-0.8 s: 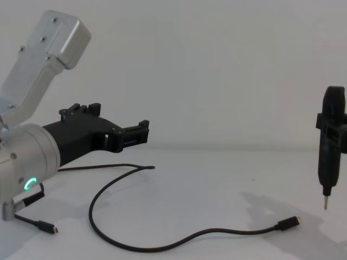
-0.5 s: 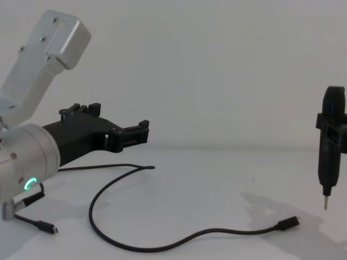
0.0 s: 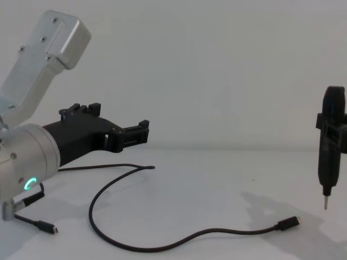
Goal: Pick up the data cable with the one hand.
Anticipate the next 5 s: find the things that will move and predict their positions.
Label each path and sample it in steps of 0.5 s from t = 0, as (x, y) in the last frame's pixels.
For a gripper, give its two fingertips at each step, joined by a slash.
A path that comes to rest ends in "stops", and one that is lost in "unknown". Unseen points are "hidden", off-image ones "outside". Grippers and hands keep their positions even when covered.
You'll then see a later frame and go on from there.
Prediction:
left gripper: (96, 109)/(145, 128) (96, 109)/(145, 128) (97, 109)/(145, 128) (113, 110)/(159, 131) (131, 119)/(174, 143) (149, 129)/(190, 155) (163, 141)/(201, 169) (170, 162)/(205, 191) (181, 178)/(213, 210) (189, 190)/(220, 225) (193, 199)/(223, 236)

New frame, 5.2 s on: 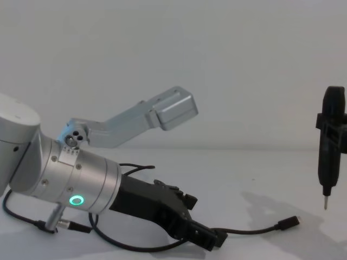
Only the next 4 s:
black data cable: (137, 213) (137, 213) (131, 210) (128, 205) (132, 198) (138, 185) (141, 181) stops
black electric screwdriver: (331, 142) (331, 142) (331, 142) (329, 135) (326, 119) (320, 87) (317, 75) (314, 74) (311, 74)
left gripper: (194, 203)/(223, 239) (199, 209)/(222, 238) (204, 217)/(214, 230) (208, 215)/(210, 221) (213, 202)/(216, 207) (222, 180)/(224, 185) (224, 172)/(227, 178) (225, 171)/(228, 176) (226, 170)/(228, 175)
right gripper: (320, 121)/(336, 120) (320, 121)/(336, 120) (320, 121)/(336, 120) (319, 115)/(334, 114) (316, 99)/(331, 98) (311, 67)/(327, 67) (309, 54)/(325, 54) (305, 54)/(321, 54) (303, 54)/(319, 54)

